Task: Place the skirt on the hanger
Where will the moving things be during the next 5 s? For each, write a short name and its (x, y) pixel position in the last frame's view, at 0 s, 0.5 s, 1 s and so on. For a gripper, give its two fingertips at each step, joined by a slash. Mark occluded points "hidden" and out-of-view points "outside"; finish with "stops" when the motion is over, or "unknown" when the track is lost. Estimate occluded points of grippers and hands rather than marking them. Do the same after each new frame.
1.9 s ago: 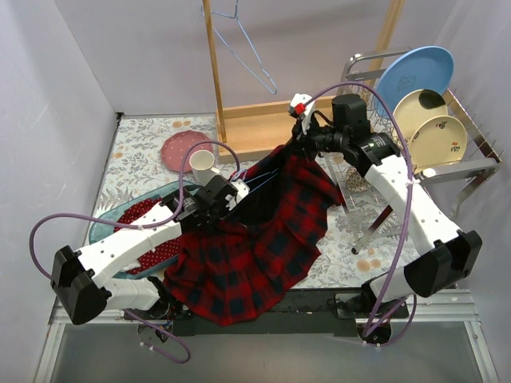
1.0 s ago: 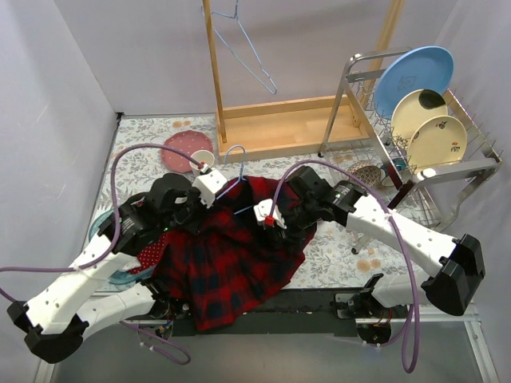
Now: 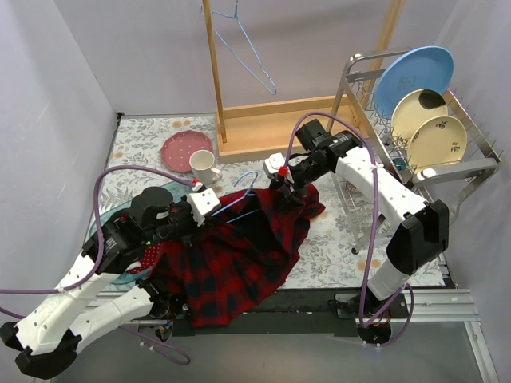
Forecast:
red and navy plaid skirt: (238, 251) (241, 251) (260, 242) (262, 231) (263, 230) (260, 230) (271, 222) (280, 210) (281, 196) (293, 189) (300, 173)
light blue wire hanger: (246, 206) (249, 206) (260, 198) (262, 189) (262, 188) (263, 186) (267, 180) (271, 168) (274, 153) (288, 139) (296, 119)
robot's left gripper: (212, 221)/(214, 224) (210, 218)/(213, 223) (197, 192)/(220, 218) (219, 190)/(237, 205) (228, 188)/(231, 189) (209, 185)/(211, 186) (213, 195)/(220, 200) (218, 202)/(235, 214) (193, 187)/(221, 199) stops
robot's right gripper: (274, 211)/(267, 194) (270, 211)/(270, 211) (290, 207)/(290, 207) (293, 201)/(293, 201) (294, 202)/(294, 202) (297, 194)/(297, 194) (298, 193)/(298, 193) (300, 191)/(300, 191) (301, 181)/(301, 181) (318, 165)/(318, 165) (325, 155)/(325, 155)

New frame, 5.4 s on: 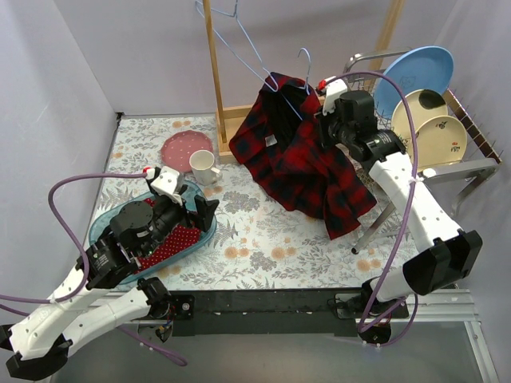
red and navy plaid skirt: (302, 153) (296, 132) (284, 104) (286, 84) (289, 71) (290, 77) (290, 83) (292, 88) stops
light blue wire hanger: (295, 98) (287, 78) (278, 47) (283, 29) (286, 19) (286, 23) (286, 27) stops
robot's left gripper: (188, 186)/(219, 200) (187, 185)/(218, 199) (190, 186)/(221, 200) (189, 185)/(220, 198) (191, 185)/(223, 198) (192, 186)/(223, 198) (188, 186)/(219, 197) (192, 187)/(223, 198) (202, 197)/(232, 196) (179, 214)/(202, 197) (167, 231)/(182, 215)
robot's right gripper: (318, 130)/(318, 130) (310, 109)/(310, 109) (302, 77)/(302, 77) (304, 59)/(304, 59) (307, 46)/(307, 46) (307, 46)/(307, 46) (303, 53)/(303, 53) (303, 35)/(319, 28) (290, 79)/(308, 60) (288, 190)/(291, 168) (287, 218)/(287, 198)

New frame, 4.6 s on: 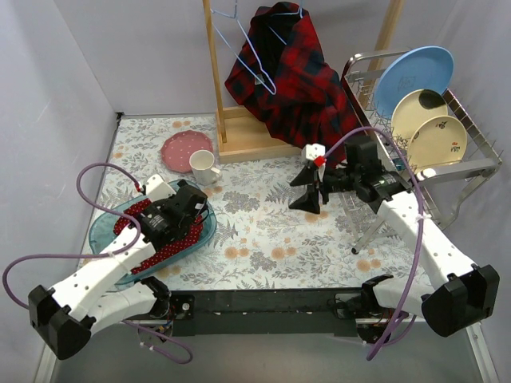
red polka-dot skirt: (157, 235) (157, 235) (164, 235) (214, 182) (254, 215) (276, 233) (277, 231) (277, 231) (277, 231) (279, 230) (284, 227)
robot's left gripper: (173, 220)/(196, 201) (170, 230)/(181, 217) (175, 209)/(176, 208) (207, 141)/(208, 141) (261, 172)/(261, 172) (270, 191)/(271, 190) (276, 185)/(288, 182) (231, 179)/(253, 177) (222, 225)/(242, 222) (225, 249)/(245, 245) (227, 253)/(246, 250)
robot's right gripper: (288, 205)/(289, 184) (287, 219)/(287, 199) (288, 222)/(287, 201) (289, 222)/(288, 201) (301, 207)/(306, 187) (314, 205)/(322, 186) (304, 234)/(302, 212) (282, 233)/(282, 214) (286, 239)/(287, 223) (294, 224)/(294, 222) (301, 214)/(301, 214)

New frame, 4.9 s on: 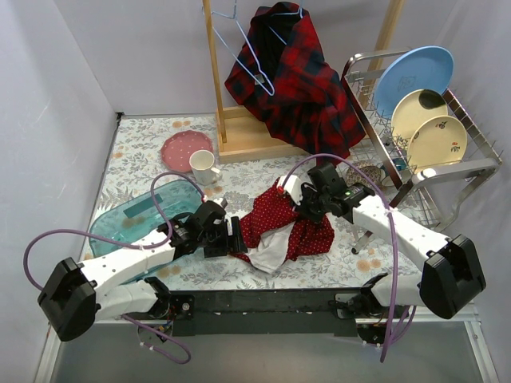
red polka-dot skirt: (284, 227) (284, 227) (284, 227) (278, 214) (263, 218) (265, 216) (267, 213) (268, 218) (269, 224) (273, 249) (279, 253)
robot's left gripper: (227, 253)/(246, 250) (226, 253)/(238, 251) (232, 249)/(234, 249) (219, 222)/(221, 221) (193, 218)/(195, 217) (227, 209)/(229, 209) (195, 204)/(197, 204) (191, 162)/(193, 162) (194, 181)/(194, 182) (224, 200)/(225, 200) (220, 209)/(221, 209)
robot's right gripper: (301, 215)/(301, 214) (301, 214)/(301, 213) (302, 213)/(302, 212) (307, 181)/(307, 180) (315, 173)/(315, 173) (295, 180)/(295, 180) (326, 160)/(326, 160) (338, 132)/(338, 132) (379, 158)/(379, 158) (335, 168)/(335, 168) (312, 177)/(312, 177)

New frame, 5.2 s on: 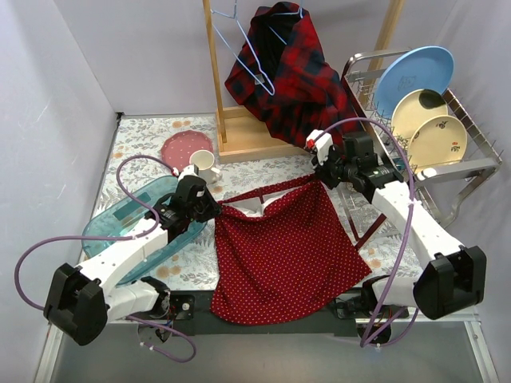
light blue wire hanger: (240, 43) (239, 44) (239, 44) (240, 44) (240, 44) (239, 44) (240, 38) (247, 34) (260, 62) (269, 142) (270, 211)
red polka-dot skirt: (281, 255) (283, 266) stops
robot's left gripper: (219, 208)/(220, 208) (221, 235)/(225, 233) (205, 212)/(227, 209) (197, 199)/(224, 200) (190, 197)/(217, 198) (189, 197)/(216, 198) (188, 197)/(216, 197) (187, 196)/(215, 196) (186, 195)/(214, 196) (189, 196)/(216, 198) (197, 200)/(211, 213)
robot's right gripper: (315, 175)/(315, 175) (327, 214)/(328, 212) (314, 199)/(319, 181) (271, 98)/(285, 80) (249, 75)/(266, 65) (250, 62)/(260, 57) (253, 58)/(253, 58) (262, 44)/(262, 44) (278, 84)/(278, 84) (308, 146)/(308, 146) (307, 239)/(307, 239)

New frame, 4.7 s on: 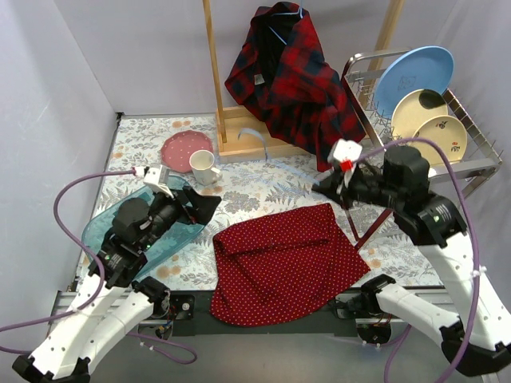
light blue wire hanger: (273, 177) (268, 234) (264, 243) (265, 238) (266, 236) (266, 236) (266, 236) (267, 231) (269, 227) (267, 225) (266, 224)
red polka-dot skirt: (283, 266) (283, 266) (283, 266) (283, 266) (283, 266) (283, 266) (283, 266) (277, 264) (260, 254) (254, 249) (255, 248)
robot's left gripper: (196, 192)/(220, 197) (200, 214)/(208, 231) (226, 247)/(236, 245) (225, 248)/(238, 241) (225, 260)/(243, 254) (222, 250)/(238, 246) (230, 245)/(232, 245) (224, 233)/(225, 232) (194, 230)/(196, 229) (190, 240)/(191, 239) (176, 238)/(184, 233)
robot's right gripper: (311, 186)/(311, 186) (304, 246)/(304, 246) (296, 243)/(296, 243) (297, 236)/(297, 236) (296, 237)/(296, 237) (296, 237)/(296, 237) (296, 237)/(296, 237) (297, 233)/(297, 233) (301, 229)/(301, 229) (300, 228)/(300, 228) (298, 226)/(298, 226)

